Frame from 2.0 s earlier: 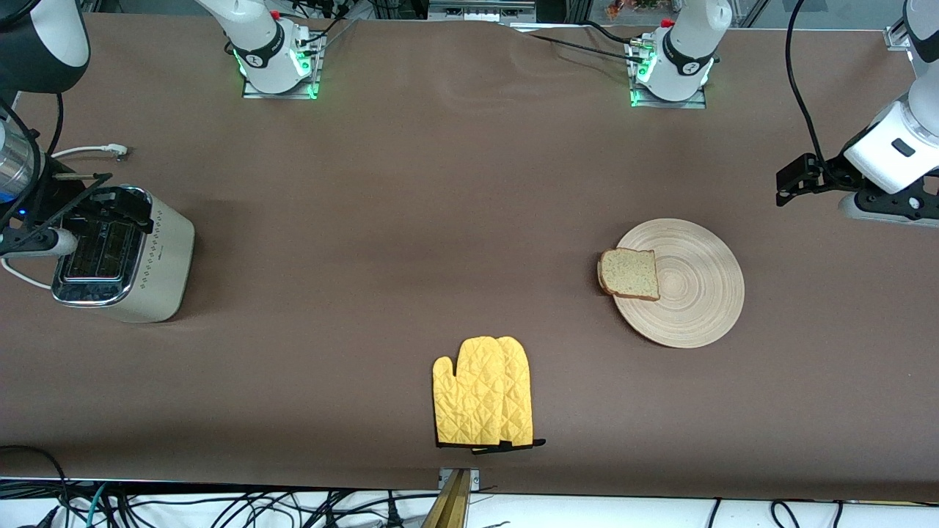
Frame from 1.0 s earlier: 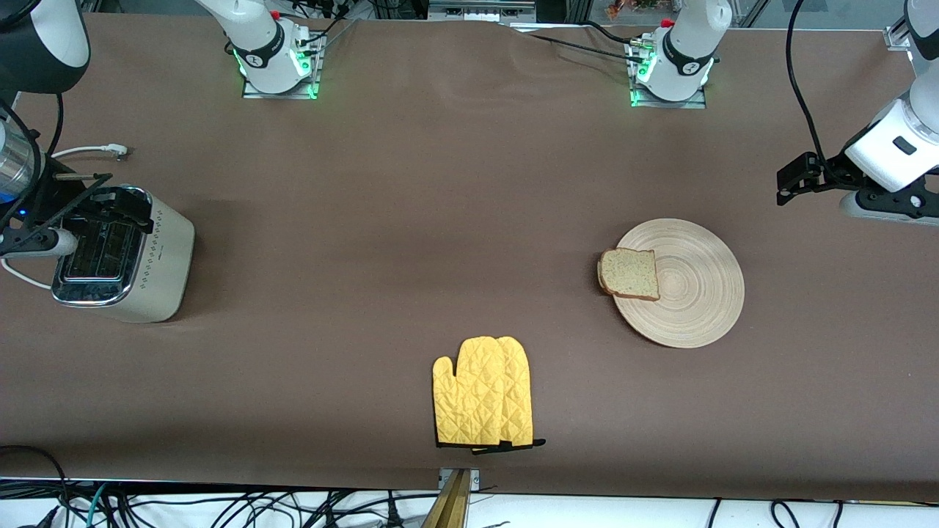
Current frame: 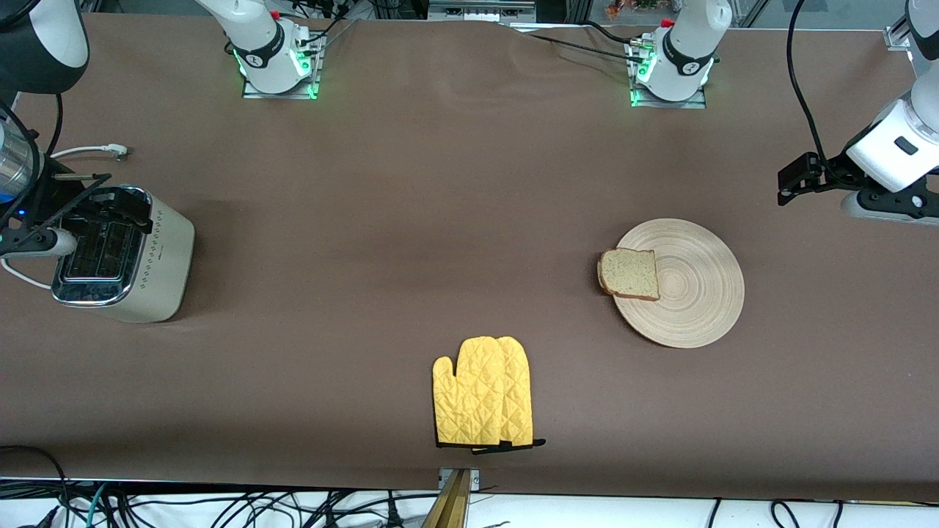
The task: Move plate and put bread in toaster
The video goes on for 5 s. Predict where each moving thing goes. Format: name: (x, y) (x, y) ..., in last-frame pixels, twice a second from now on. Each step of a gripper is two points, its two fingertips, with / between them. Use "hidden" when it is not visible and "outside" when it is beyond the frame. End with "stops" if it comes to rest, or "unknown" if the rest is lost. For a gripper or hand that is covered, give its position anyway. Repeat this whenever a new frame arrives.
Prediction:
round wooden plate: (678, 283) (678, 283) (678, 283) (678, 283) (678, 283) (678, 283) (678, 283) (678, 283) (677, 284) (628, 290) (529, 275)
slice of bread: (628, 273) (628, 273) (628, 273) (628, 273) (628, 273) (628, 273) (628, 273) (628, 273) (625, 274) (578, 277) (483, 260)
robot's left gripper: (781, 202)/(842, 209) (781, 202)/(842, 209) (783, 202)/(844, 209) (788, 203)/(849, 209) (787, 210)/(844, 214) (807, 235)/(841, 238) (760, 259)/(772, 266) (730, 269)/(736, 277) (713, 275)/(714, 276) (685, 286)/(685, 286) (572, 281)/(572, 282)

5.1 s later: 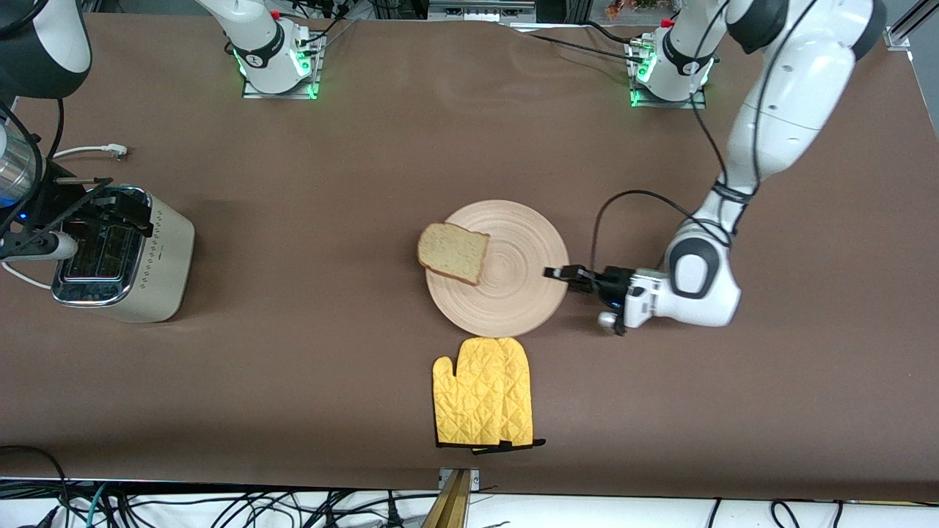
round wooden plate: (497, 268) (472, 254) stops
slice of bread: (453, 252) (436, 236) (436, 236) (436, 236) (436, 236) (436, 236) (436, 236) (438, 237) (407, 236) (305, 230) (203, 224)
robot's left gripper: (545, 273)/(546, 274) (516, 261)/(520, 265) (541, 269)/(558, 284) (619, 276)/(646, 299) (715, 247)/(764, 262) (807, 217)/(869, 222) (809, 208)/(871, 213) stops
robot's right gripper: (88, 233)/(147, 231) (86, 238)/(146, 236) (135, 242)/(192, 236) (253, 256)/(290, 254) (342, 245)/(375, 248) (382, 229)/(413, 234) (396, 225)/(424, 231) (410, 227)/(417, 229) (410, 227)/(413, 228) (295, 223)/(298, 223) (175, 220)/(179, 220)

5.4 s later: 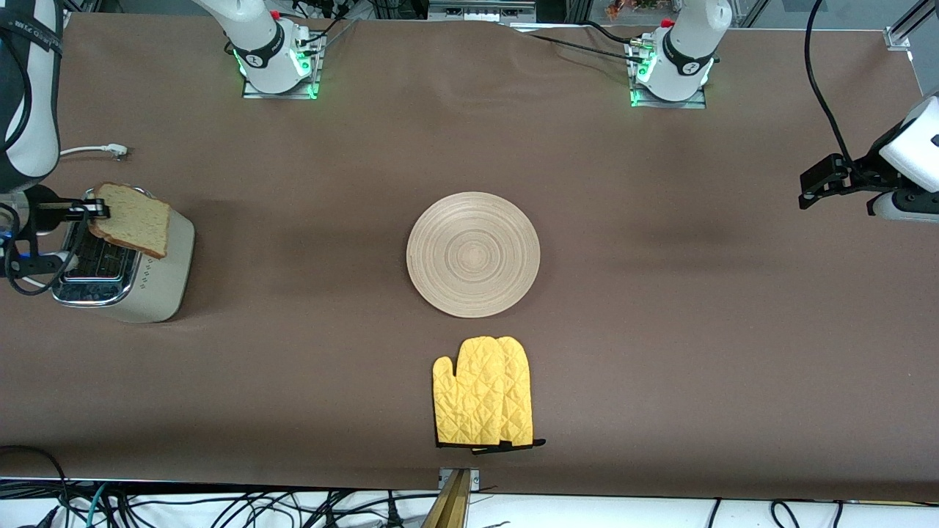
slice of bread: (131, 220) (97, 225) (62, 230) (53, 235) (67, 243) (73, 245) (81, 247) (85, 246) hidden hidden (87, 249)
robot's right gripper: (102, 211)/(106, 211) (40, 199)/(45, 199) (7, 213)/(13, 213) (22, 234)/(27, 234) (38, 240)/(43, 240) (56, 251)/(61, 251) (59, 258)/(81, 259) (42, 270)/(95, 272) (103, 273)/(159, 264) (130, 269)/(189, 255) (117, 245)/(179, 239)

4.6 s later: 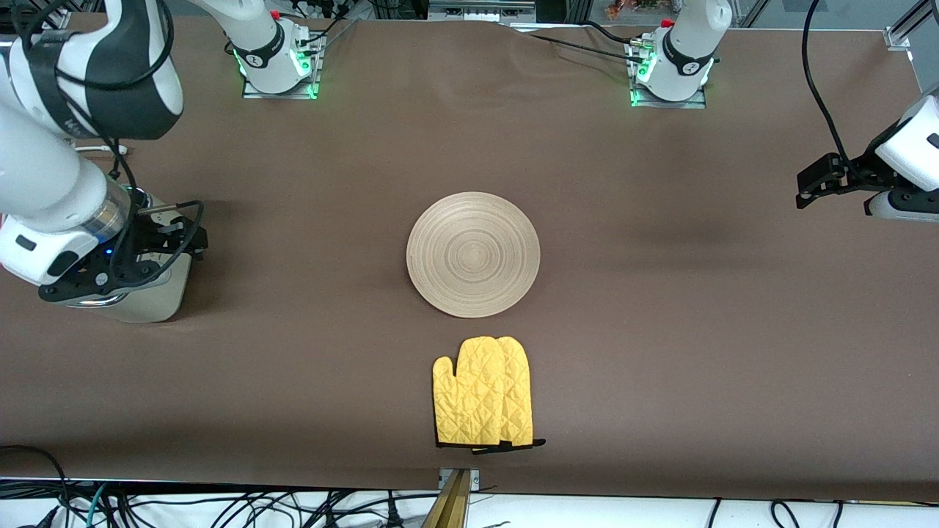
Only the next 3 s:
robot's right gripper: (135, 267)/(196, 255) (113, 239)/(175, 233) (115, 222)/(175, 217) (124, 218)/(183, 213) (109, 218)/(167, 213) (88, 217)/(147, 214) (87, 217)/(146, 213)

